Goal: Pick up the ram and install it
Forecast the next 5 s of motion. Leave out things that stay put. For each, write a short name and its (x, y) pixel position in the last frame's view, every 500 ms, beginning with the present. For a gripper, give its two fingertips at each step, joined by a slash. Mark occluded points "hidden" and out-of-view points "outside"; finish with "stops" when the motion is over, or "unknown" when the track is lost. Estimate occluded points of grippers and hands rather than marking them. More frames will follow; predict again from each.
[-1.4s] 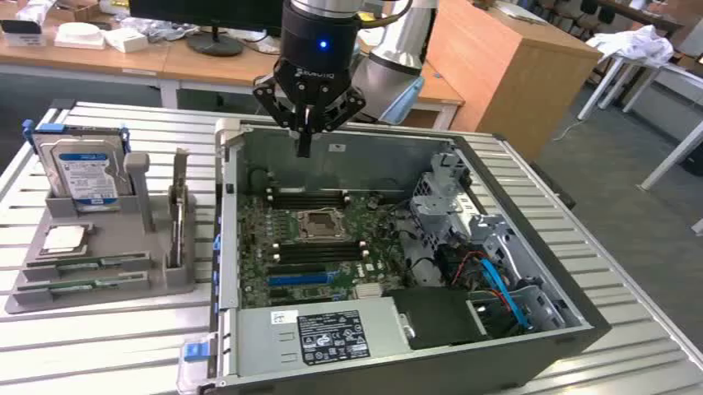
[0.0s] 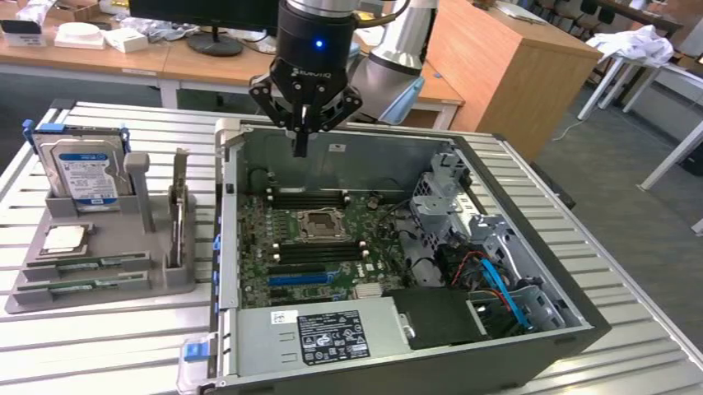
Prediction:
gripper: (299, 153)/(299, 153) (296, 153)/(296, 153) (294, 153)/(293, 153) (290, 153)/(290, 153) (286, 153)/(286, 153) (283, 153)/(283, 153) (280, 153)/(280, 153) (278, 152)/(277, 152) (275, 152)/(275, 152) stops

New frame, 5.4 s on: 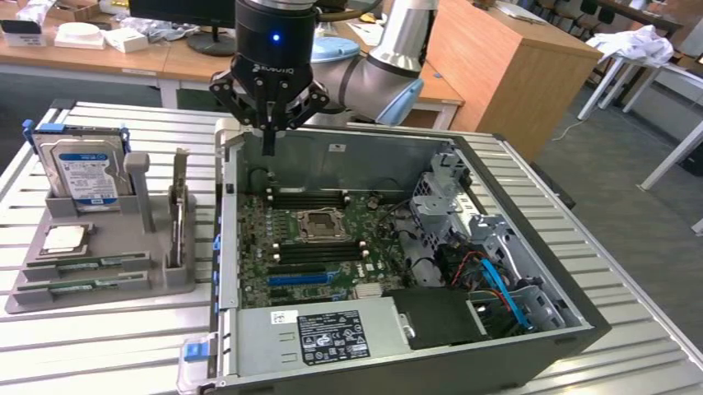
gripper: (268, 152)/(268, 152) (266, 152)/(265, 152) (263, 152)/(262, 152) (260, 152)/(260, 152) (258, 152)/(258, 152) (255, 151)/(255, 151) (252, 151)/(252, 151) (250, 151)/(250, 151) (247, 151)/(247, 151) stops

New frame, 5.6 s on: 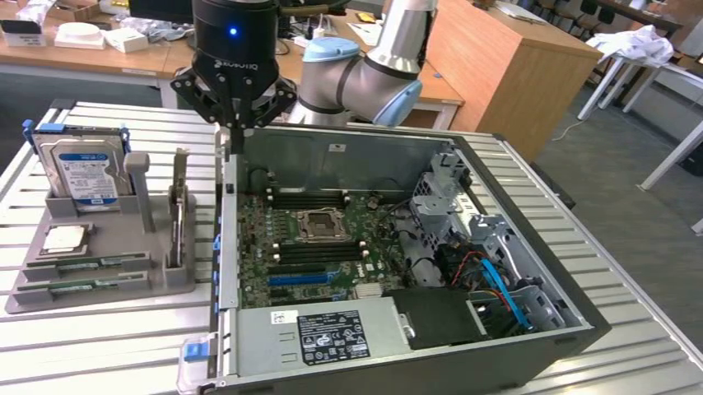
gripper: (239, 151)/(238, 151) (236, 151)/(235, 151) (233, 150)/(232, 150) (229, 150)/(229, 150) (226, 150)/(226, 150) (223, 150)/(223, 150) (220, 150)/(220, 150) (217, 150)/(216, 150) (213, 150)/(212, 150) (208, 150)/(208, 149) (204, 149)/(204, 149)

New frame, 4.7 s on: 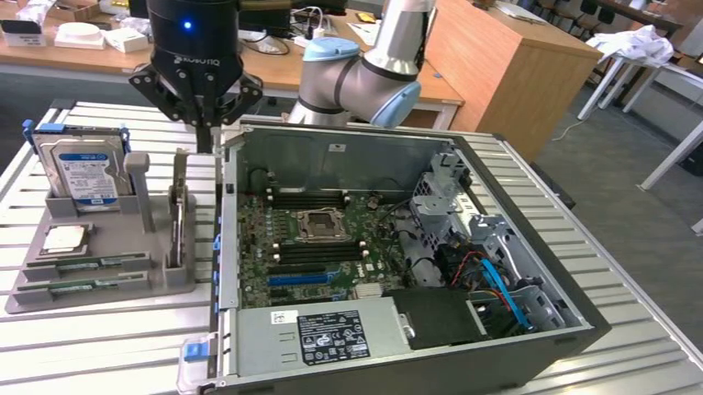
gripper: (206, 149)/(206, 149) (202, 149)/(202, 149) (198, 149)/(198, 149) (194, 149)/(194, 149) (191, 149)/(190, 149) (188, 149)/(187, 149) (184, 148)/(184, 148) (180, 148)/(179, 148) (176, 148)/(176, 148) (173, 148)/(173, 148) (170, 148)/(170, 148)

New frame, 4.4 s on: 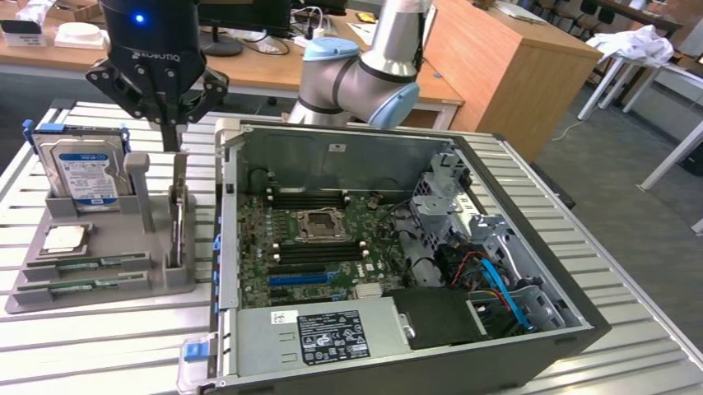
gripper: (174, 148)/(174, 148) (171, 148)/(171, 148) (168, 148)/(168, 148) (165, 148)/(164, 148) (161, 147)/(161, 147) (158, 147)/(158, 147) (154, 147)/(154, 147) (150, 147)/(150, 147) (145, 147)/(145, 147) (140, 147)/(140, 147) (135, 146)/(135, 146)

